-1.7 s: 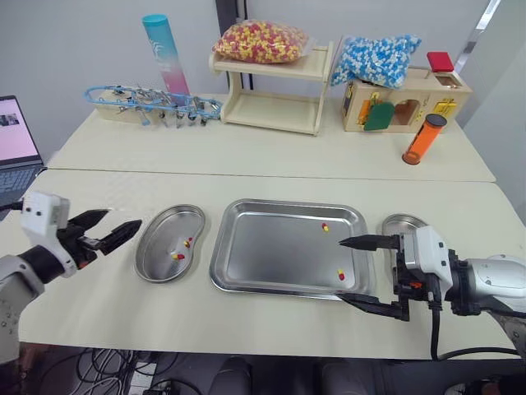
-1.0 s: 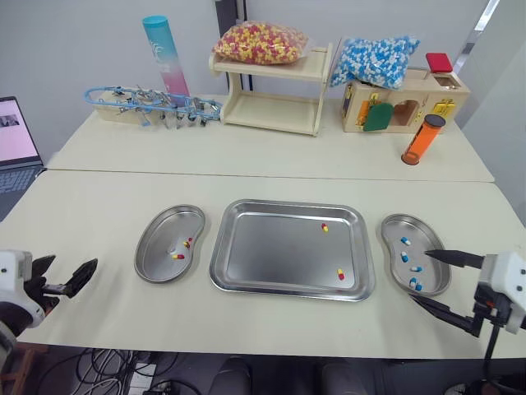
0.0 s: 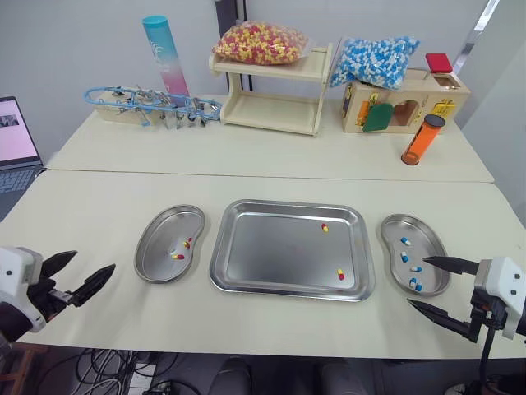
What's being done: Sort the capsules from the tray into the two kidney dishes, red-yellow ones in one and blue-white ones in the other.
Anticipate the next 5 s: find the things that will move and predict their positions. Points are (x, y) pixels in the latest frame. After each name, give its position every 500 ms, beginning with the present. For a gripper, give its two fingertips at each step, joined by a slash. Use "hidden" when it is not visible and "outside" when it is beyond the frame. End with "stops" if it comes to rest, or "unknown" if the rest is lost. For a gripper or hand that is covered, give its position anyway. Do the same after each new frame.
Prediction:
red-yellow capsule: (341, 274) (341, 274) (341, 274) (341, 274) (341, 274) (342, 275) (342, 276) hidden hidden hidden (163, 226)
left gripper: (78, 251)/(116, 264) (167, 237)/(189, 267) (239, 237)/(249, 270) (298, 245)/(298, 273) (339, 254)/(336, 278) (344, 263)/(342, 279) (349, 271)/(347, 280) (342, 271)/(339, 276) (287, 228)/(286, 233) (192, 216)/(195, 219) (149, 204)/(170, 212)
right gripper: (422, 259)/(406, 299) (413, 263)/(399, 304) (405, 265)/(393, 307) (400, 265)/(387, 308) (399, 265)/(384, 304) (398, 268)/(382, 307) (398, 270)/(381, 309) (397, 268)/(379, 307) (373, 255)/(360, 299) (346, 245)/(339, 293) (342, 242)/(336, 290)

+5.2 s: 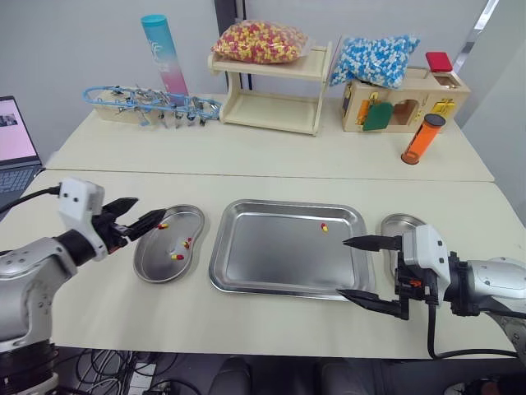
left gripper: (138, 198)/(167, 209) (90, 216)/(118, 221) (68, 230)/(100, 233) (45, 244)/(83, 244) (43, 254)/(86, 256) (153, 229)/(181, 250) (246, 209)/(264, 240) (303, 207)/(317, 228) (320, 215)/(331, 232) (328, 219)/(337, 236) (331, 226)/(335, 233)
right gripper: (343, 242)/(336, 290) (344, 244)/(339, 291) (384, 251)/(371, 293) (424, 258)/(404, 295) (425, 253)/(406, 289) (410, 250)/(392, 287) (399, 250)/(382, 287) (396, 252)/(378, 288) (394, 255)/(375, 291) (393, 258)/(373, 294) (392, 260)/(372, 297)

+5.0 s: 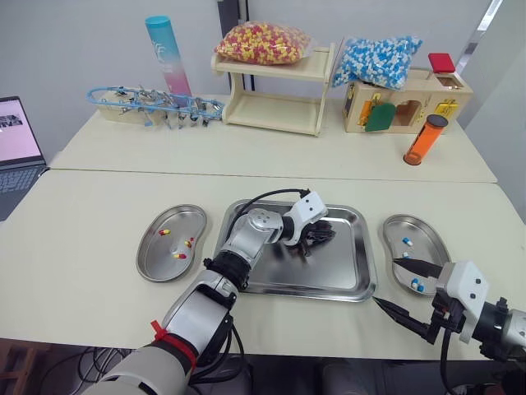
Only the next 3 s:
red-yellow capsule: hidden (302, 202) hidden hidden (153, 242) stops
left gripper: (331, 226)/(335, 233) (305, 199)/(307, 207) (237, 207)/(249, 215) (168, 215)/(190, 223) (114, 222)/(147, 234) (54, 247)/(94, 261) (26, 273)/(67, 286)
right gripper: (392, 260)/(372, 297) (383, 252)/(365, 290) (361, 244)/(348, 286) (338, 235)/(332, 282) (335, 233)/(329, 281) (387, 228)/(377, 269) (451, 232)/(441, 271)

